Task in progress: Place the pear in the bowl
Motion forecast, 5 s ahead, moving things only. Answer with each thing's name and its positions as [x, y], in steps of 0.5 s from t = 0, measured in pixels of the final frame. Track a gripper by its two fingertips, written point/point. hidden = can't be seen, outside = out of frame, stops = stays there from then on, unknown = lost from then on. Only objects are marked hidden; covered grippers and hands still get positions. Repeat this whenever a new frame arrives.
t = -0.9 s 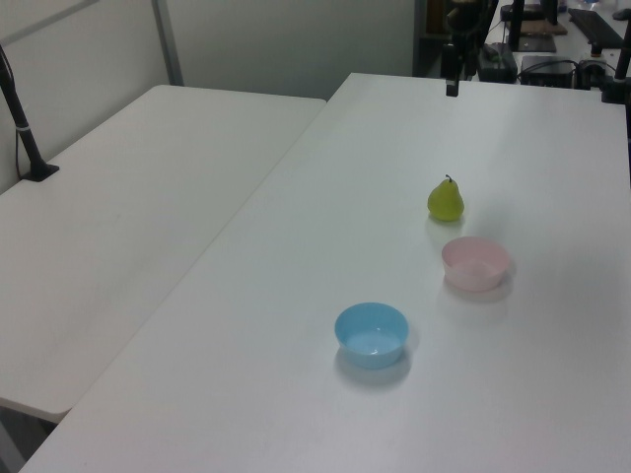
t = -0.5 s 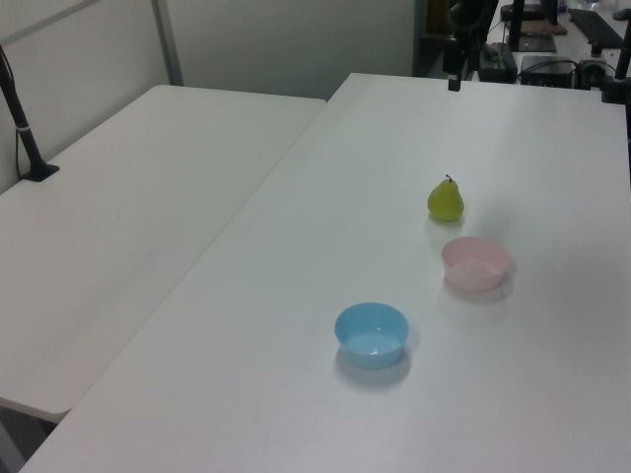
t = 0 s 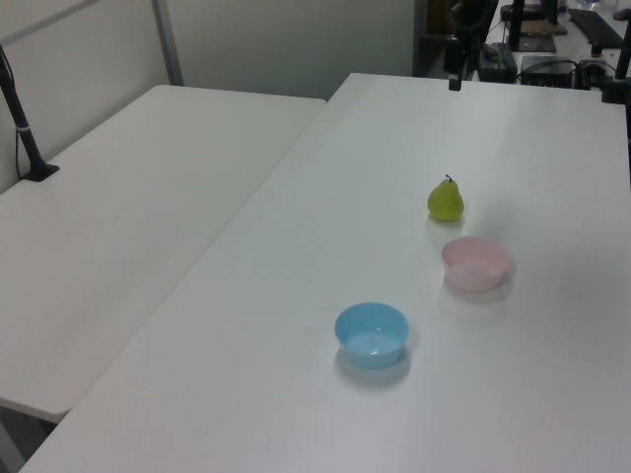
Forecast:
green pear: [446, 201] [446, 201] [446, 201] [445, 201] [444, 199] [442, 181] [449, 178] [468, 223] [474, 250] [479, 257] [481, 258]
gripper: [472, 70]/[455, 90] [473, 103]/[462, 124] [459, 155]/[451, 180] [449, 183]/[445, 210] [450, 189]/[447, 210] [446, 170]/[442, 190] [450, 159]/[450, 178] [467, 209]/[474, 232] [472, 237]/[481, 262] [468, 231]/[477, 264] [455, 175]/[456, 205]

